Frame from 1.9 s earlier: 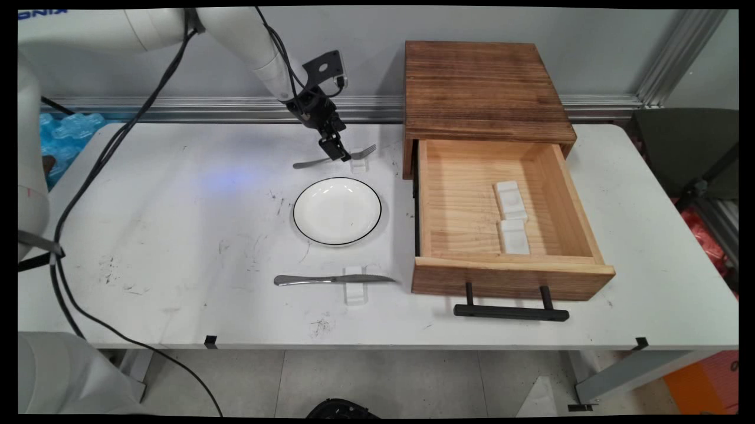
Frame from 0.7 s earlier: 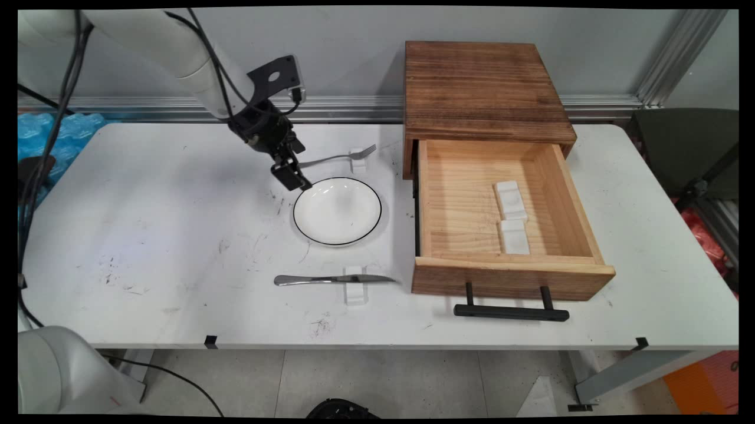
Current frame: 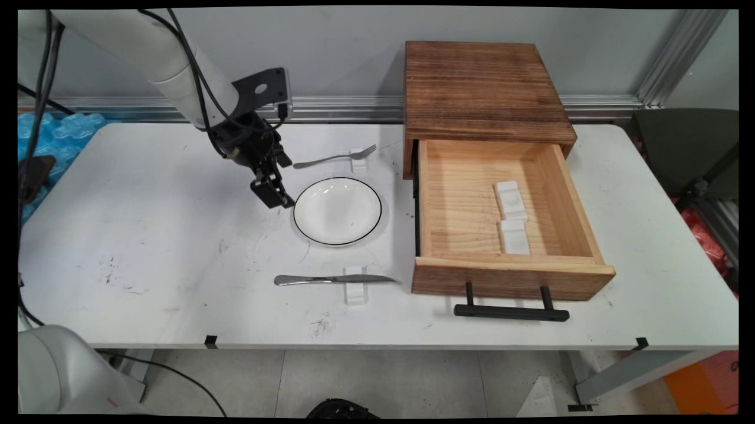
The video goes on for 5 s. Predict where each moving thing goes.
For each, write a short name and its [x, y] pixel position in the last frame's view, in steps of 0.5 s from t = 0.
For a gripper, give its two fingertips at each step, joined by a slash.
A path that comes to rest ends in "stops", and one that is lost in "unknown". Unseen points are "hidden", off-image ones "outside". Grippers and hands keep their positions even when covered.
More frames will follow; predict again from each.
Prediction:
black robot gripper: [288, 206]/[289, 186] [310, 234]/[311, 212] [313, 264]/[316, 241] [316, 279]/[321, 255] [318, 284]/[323, 260] [321, 288]/[325, 263] [324, 292]/[327, 265] [326, 294]/[329, 267] [325, 296]/[328, 269] [323, 296]/[326, 272] [322, 284]/[324, 273]

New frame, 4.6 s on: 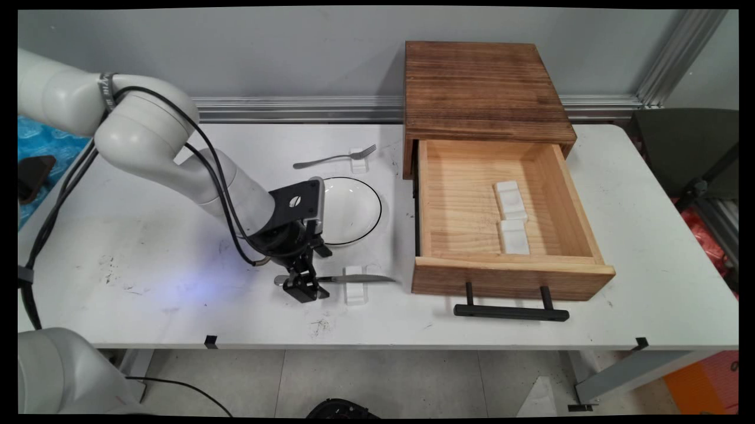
silver table knife: [335, 279] [334, 276] [330, 274] [327, 269] [327, 254] [339, 234] [368, 212] [420, 192] [473, 184] [505, 190] [510, 203]
black robot gripper: [322, 296]/[326, 272] [322, 281]/[323, 273] [319, 278]/[320, 271] [316, 272]/[317, 266] [317, 258]/[318, 251] [327, 238]/[328, 231] [357, 216]/[357, 209] [407, 197]/[407, 190] [459, 190]/[458, 183] [491, 196]/[490, 188] [497, 208]/[495, 201]

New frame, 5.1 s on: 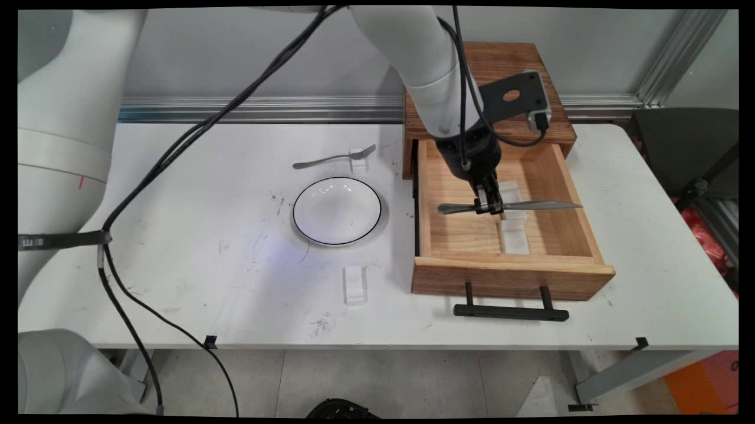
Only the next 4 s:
silver table knife: [510, 206] [510, 217] [505, 224] [500, 229] [498, 233] [498, 238] stops
black robot gripper: [497, 211]/[495, 204] [497, 222]/[495, 215] [493, 229]/[492, 222] [490, 233]/[489, 226] [488, 238]/[487, 231] [488, 242]/[487, 235] [491, 244]/[490, 237] [494, 247]/[492, 234] [494, 251]/[492, 231]

